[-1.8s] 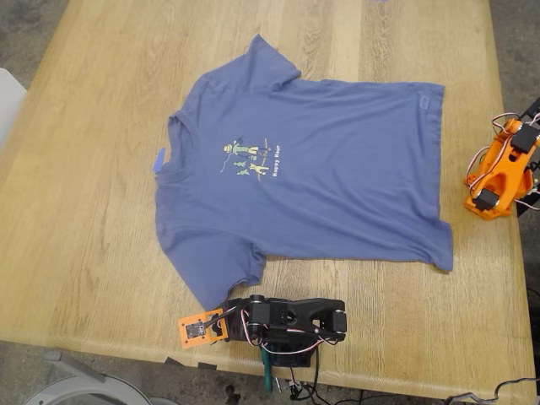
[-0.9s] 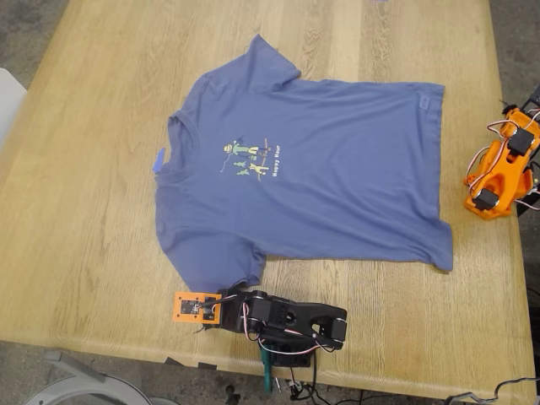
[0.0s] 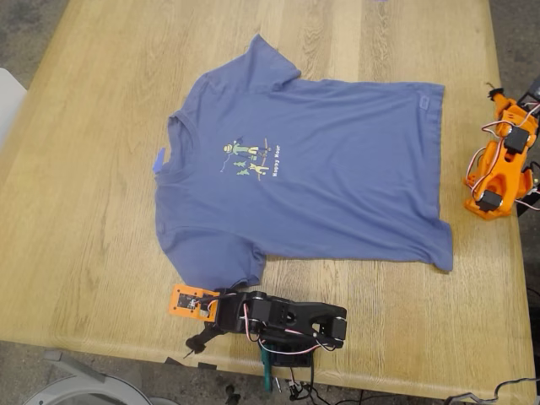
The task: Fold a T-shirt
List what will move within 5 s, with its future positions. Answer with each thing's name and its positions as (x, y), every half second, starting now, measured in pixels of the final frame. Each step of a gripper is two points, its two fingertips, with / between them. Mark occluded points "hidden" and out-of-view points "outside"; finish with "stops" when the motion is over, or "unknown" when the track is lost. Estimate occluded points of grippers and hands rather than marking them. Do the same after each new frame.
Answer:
left gripper: (190, 350)/(205, 318) (183, 354)/(206, 308) (179, 316)/(215, 277) (178, 265)/(222, 237) (172, 222)/(215, 204) (155, 217)/(196, 203) (148, 211)/(188, 204) (152, 203)/(189, 204) (163, 200)/(190, 204) (176, 200)/(191, 203) (190, 196)/(196, 197)
right gripper: (491, 90)/(511, 110) (475, 89)/(503, 107) (457, 101)/(489, 108) (434, 117)/(462, 109) (393, 138)/(410, 117) (348, 159)/(359, 133) (323, 179)/(330, 151) (316, 191)/(323, 162) (313, 199)/(320, 171) (312, 206)/(321, 179) (309, 204)/(316, 185)

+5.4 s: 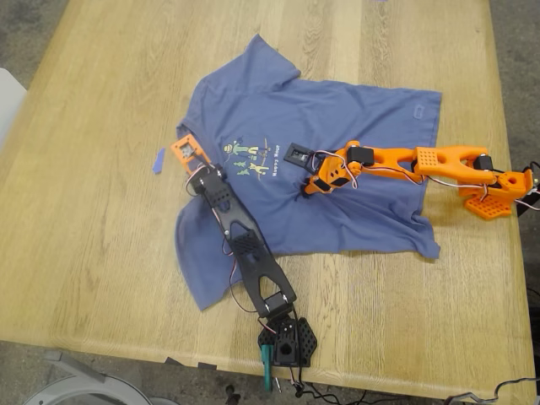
blue T-shirt: (295, 170) (306, 161) (325, 146) (341, 141) (348, 140) stops
left gripper: (199, 187)/(203, 186) (243, 159)/(247, 158) (305, 140)/(310, 140) (358, 154)/(363, 156) (380, 173)/(384, 175) (378, 182)/(383, 185) (368, 184)/(381, 188) (363, 181)/(382, 188) (352, 171)/(376, 181) (347, 170)/(372, 180) (351, 174)/(370, 182)
right gripper: (303, 193)/(305, 187) (307, 171)/(308, 166) (317, 124)/(317, 119) (323, 110)/(322, 106) (328, 109)/(327, 105) (329, 111)/(328, 107) stops

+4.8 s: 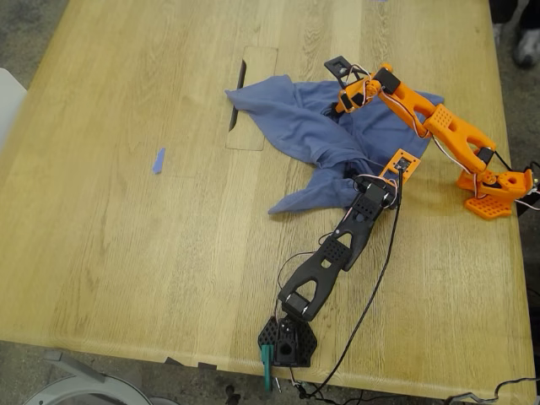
blue T-shirt: (348, 141) (348, 141) (347, 138) (346, 138) (337, 133) (325, 128) (313, 122) (316, 112) (318, 102) (336, 104) (361, 116)
left gripper: (347, 173)/(371, 182) (356, 176)/(368, 181) (354, 171)/(359, 174) (345, 166)/(350, 168) (332, 149)/(337, 152) (317, 130)/(322, 132) (303, 111)/(308, 113) (297, 101)/(303, 102) (291, 90)/(297, 91) (305, 97)/(311, 99) (331, 112)/(337, 115)
right gripper: (328, 114)/(327, 110) (328, 115)/(327, 111) (328, 113)/(327, 109) (328, 109)/(327, 105) (330, 95)/(330, 89) (333, 78)/(334, 71) (336, 61)/(338, 52) (349, 41)/(353, 34) (362, 21)/(368, 15) (391, 16)/(398, 10) (425, 27)/(433, 17)

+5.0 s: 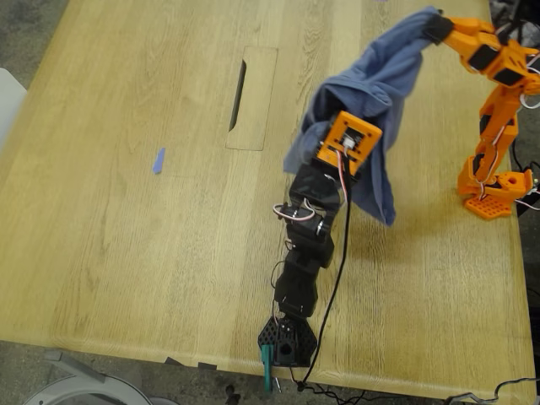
blue T-shirt: (361, 116) (404, 144) (430, 175) (430, 203) (402, 216) (372, 225) (347, 228) (332, 219) (310, 205) (296, 190) (285, 172)
left gripper: (331, 112)/(337, 115) (376, 149)/(381, 153) (409, 184)/(413, 190) (418, 211)/(421, 216) (389, 206)/(392, 210) (350, 208)/(354, 212) (310, 213)/(316, 215) (278, 205)/(283, 206) (248, 181)/(253, 181) (230, 167)/(235, 166) (220, 148)/(225, 147)
right gripper: (425, 27)/(433, 17) (456, 50)/(462, 37) (461, 80)/(465, 65) (456, 106)/(458, 91) (442, 123)/(443, 110) (413, 142)/(414, 131) (367, 149)/(369, 140) (335, 143)/(338, 133) (322, 124)/(327, 116) (312, 111)/(318, 104) (308, 95)/(314, 88)

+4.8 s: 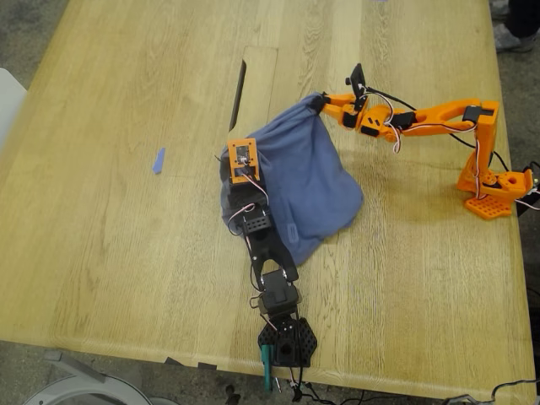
blue T-shirt: (289, 181) (278, 160) (281, 167) (283, 175) (289, 187) (291, 207) (293, 209) stops
left gripper: (224, 157)/(229, 156) (215, 135)/(220, 134) (224, 148)/(229, 147) (233, 160)/(238, 160) (271, 196)/(276, 196) (285, 242)/(304, 246) (261, 256)/(300, 255) (261, 239)/(297, 236) (275, 199)/(281, 198) (266, 216)/(271, 215) (246, 230)/(250, 228)
right gripper: (310, 103)/(316, 96) (305, 82)/(311, 75) (316, 96)/(320, 90) (327, 111)/(329, 105) (344, 137)/(346, 130) (350, 159)/(359, 142) (364, 183)/(371, 156) (370, 163)/(375, 147) (325, 153)/(327, 147) (321, 175)/(322, 170) (344, 167)/(345, 162)

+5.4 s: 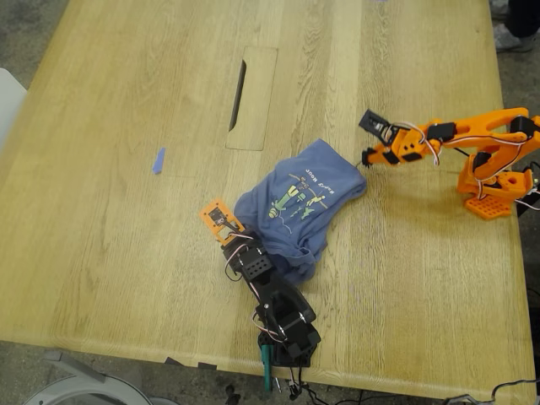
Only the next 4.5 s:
left gripper: (229, 241)/(234, 239) (260, 208)/(265, 206) (260, 219)/(265, 217) (252, 230)/(257, 228) (238, 232)/(242, 230) (209, 252)/(212, 248) (195, 288)/(198, 284) (212, 327)/(214, 323) (224, 338)/(227, 333) (225, 339)/(229, 335)
right gripper: (362, 160)/(364, 155) (336, 148)/(337, 142) (327, 173)/(328, 168) (335, 188)/(336, 183) (352, 181)/(353, 176) (371, 156)/(373, 151) (409, 132)/(412, 128) (463, 127)/(466, 124) (491, 129)/(495, 127) (501, 127)/(505, 127)

